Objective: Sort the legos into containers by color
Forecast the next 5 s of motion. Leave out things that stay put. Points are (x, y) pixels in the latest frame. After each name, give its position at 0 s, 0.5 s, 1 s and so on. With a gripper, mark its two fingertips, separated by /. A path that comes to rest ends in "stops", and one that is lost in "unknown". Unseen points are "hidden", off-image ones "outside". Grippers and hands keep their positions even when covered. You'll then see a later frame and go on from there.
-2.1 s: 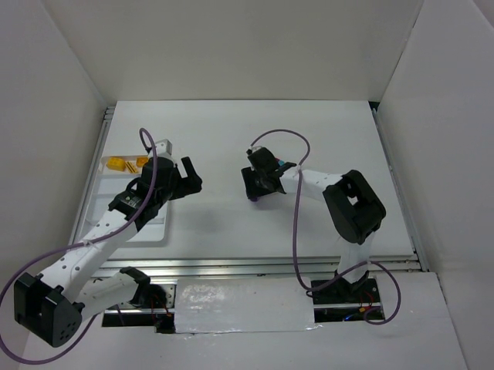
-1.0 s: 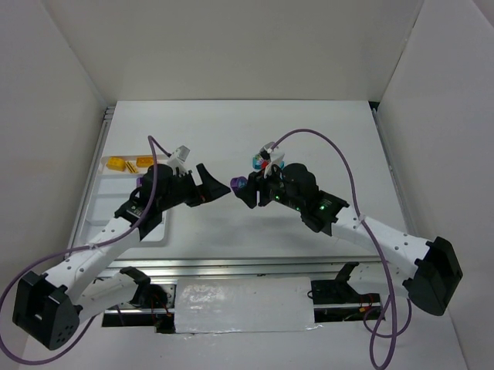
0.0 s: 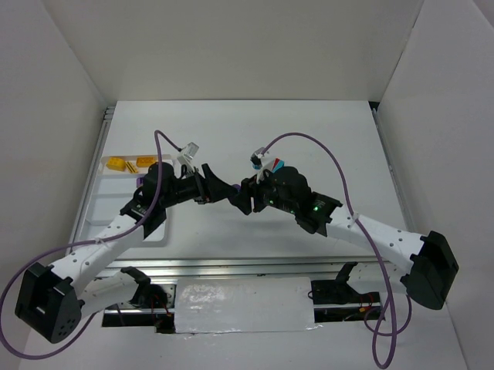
rounded purple lego: (236, 190) (237, 190) (233, 195) (239, 211) (239, 213) (240, 215) (236, 202) (214, 182) (176, 182) hidden (129, 185)
tiny red lego: hidden hidden (243, 193) (249, 211) (249, 213) (250, 214) (270, 241) (297, 272) (293, 264) stops
robot's left gripper: (227, 191)/(237, 190) (233, 191)/(238, 191) (229, 189)/(233, 193) (236, 204)/(236, 211) (237, 205)/(236, 213) (238, 208)/(237, 216) (237, 208)/(237, 216) (208, 174)/(218, 175) (157, 179)/(168, 174) (136, 184)/(145, 177) (122, 187)/(128, 179)
robot's right gripper: (231, 200)/(242, 191) (232, 199)/(244, 191) (256, 198)/(269, 180) (257, 219)/(255, 204) (248, 222)/(247, 212) (247, 217)/(247, 210) (262, 215)/(262, 215) (275, 178)/(278, 178) (288, 175)/(312, 181) (286, 182)/(309, 187) (277, 192)/(298, 194)

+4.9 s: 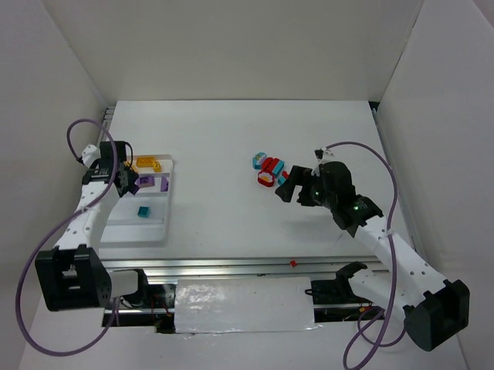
robot's left gripper: (123, 187)/(130, 179) (116, 183)/(121, 173) (116, 185)/(128, 163) (153, 169)/(175, 155) (155, 182)/(181, 179) (161, 186)/(186, 185) (166, 188)/(190, 189) (169, 187)/(192, 189) (170, 187)/(193, 189) (161, 185)/(186, 186) (91, 204)/(116, 183)
robot's right gripper: (277, 190)/(299, 193) (275, 195)/(296, 197) (270, 207)/(291, 207) (273, 255)/(297, 255) (284, 265)/(305, 264) (283, 266)/(303, 266) (280, 266)/(298, 265) (280, 265)/(292, 265) (282, 263)/(288, 263) (277, 260)/(281, 260) (195, 222)/(199, 221)

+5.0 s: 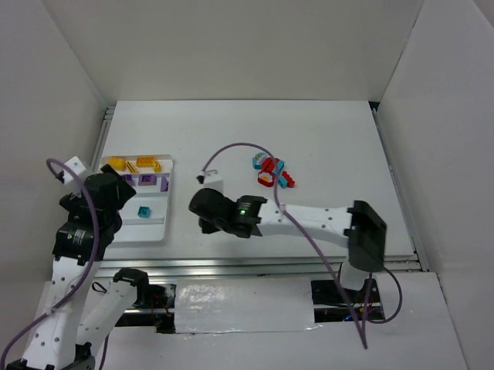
rounded red lego with flower print: (266, 179) (266, 179) (266, 179) (266, 179) (266, 179) (266, 179) (266, 179) (259, 180) (189, 200) (157, 212) (145, 227)
robot's left gripper: (95, 203)/(120, 183) (70, 213)/(91, 187) (75, 211)/(98, 186) (75, 211)/(98, 187) (95, 198)/(121, 181) (114, 191)/(142, 179) (117, 190)/(145, 179) (117, 190)/(145, 180) (94, 202)/(121, 183) (82, 210)/(107, 187) (81, 211)/(105, 188)
robot's right gripper: (203, 223)/(206, 222) (137, 227)/(140, 225) (134, 238)/(151, 227) (138, 213)/(155, 203) (210, 174)/(234, 174) (244, 168)/(268, 174) (256, 169)/(278, 176) (255, 175)/(271, 179) (183, 200)/(201, 196) (141, 215)/(157, 210) (132, 226)/(152, 217)

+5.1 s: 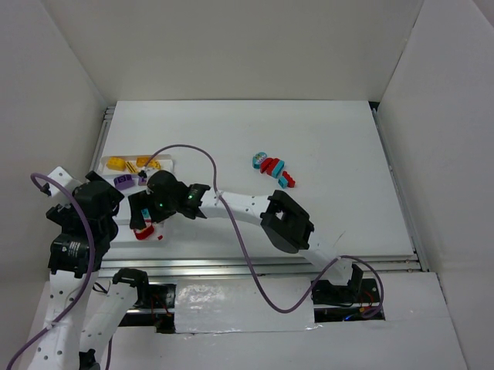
red stepped lego: (289, 180) (289, 180) (289, 180) (289, 180) (288, 180) (273, 182) (245, 185) (237, 192) (233, 196) hidden (231, 198)
small teal lego: (283, 182) (283, 182) (283, 182) (282, 182) (281, 182) (267, 186) (242, 195) (234, 201) (227, 203) stops
robot's left gripper: (81, 211)/(105, 188) (83, 208)/(108, 186) (105, 194)/(133, 180) (110, 191)/(138, 179) (111, 191)/(139, 179) (119, 188)/(146, 178) (182, 183)/(199, 179) (214, 190)/(225, 189) (223, 196)/(234, 195) (226, 196)/(231, 195) (226, 193)/(231, 195)
robot's right gripper: (132, 227)/(153, 217) (184, 204)/(207, 198) (262, 167)/(285, 168) (277, 177)/(296, 178) (278, 180)/(290, 181) (274, 188)/(286, 188) (244, 190)/(255, 186) (234, 202)/(243, 193) (225, 206)/(234, 195) (220, 205)/(230, 194) (228, 207)/(241, 189)

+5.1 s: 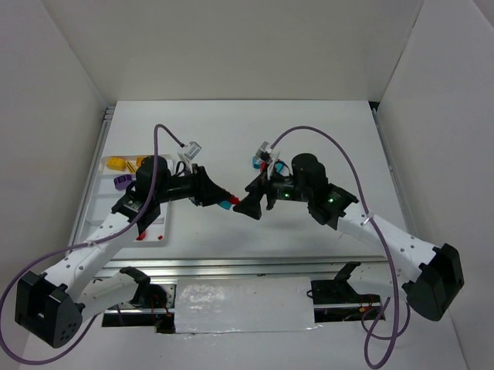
red stepped lego: (231, 198) (228, 201) (226, 203) (229, 198) (236, 188) (231, 190) (239, 186) (256, 168) (247, 169) (206, 189) (163, 210)
small teal lego: (225, 204) (225, 209) (225, 214) (226, 208) (229, 196) (224, 198) (223, 198) hidden hidden hidden (117, 206)
robot's left gripper: (227, 193)/(231, 195) (228, 199)/(229, 206) (230, 203)/(229, 210) (220, 192)/(224, 211) (224, 190)/(226, 208) (227, 193)/(227, 205) (226, 195)/(227, 202) (175, 162)/(183, 157) (129, 206)/(135, 197) (118, 209)/(131, 186) (94, 173)/(119, 155)
robot's right gripper: (233, 207)/(245, 189) (238, 215)/(238, 199) (229, 217)/(228, 210) (231, 207)/(232, 202) (236, 198)/(236, 192) (230, 201)/(230, 196) (240, 195)/(240, 190) (253, 176)/(256, 173) (250, 179)/(253, 177) (207, 188)/(212, 185) (150, 233)/(157, 228)

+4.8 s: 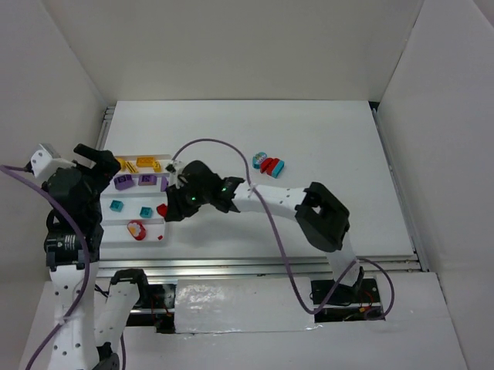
red stepped lego: (163, 210) hidden (154, 230) (154, 230) (154, 230) (154, 230) (154, 230) (154, 230) (154, 230) (154, 230) hidden
red and teal lego stack: (275, 167) (275, 167) (275, 167) (275, 167) (275, 167) (278, 170) (279, 175) (259, 183) (248, 188) (244, 189) (243, 184)
robot's left gripper: (88, 172)/(109, 151) (100, 180)/(125, 164) (96, 183)/(123, 167) (108, 178)/(135, 165) (122, 175)/(149, 165) (124, 174)/(151, 166) (128, 174)/(154, 166) (204, 188)/(221, 190) (229, 183)/(243, 188) (239, 187)/(243, 188) (235, 187)/(240, 189)
robot's right gripper: (166, 219)/(173, 214) (146, 234)/(153, 228) (144, 239)/(163, 224) (229, 161)/(253, 160) (272, 156)/(294, 162) (274, 161)/(292, 168) (277, 167)/(288, 171) (250, 171)/(263, 174) (241, 172)/(254, 174) (236, 173)/(250, 175) (226, 170)/(251, 174)

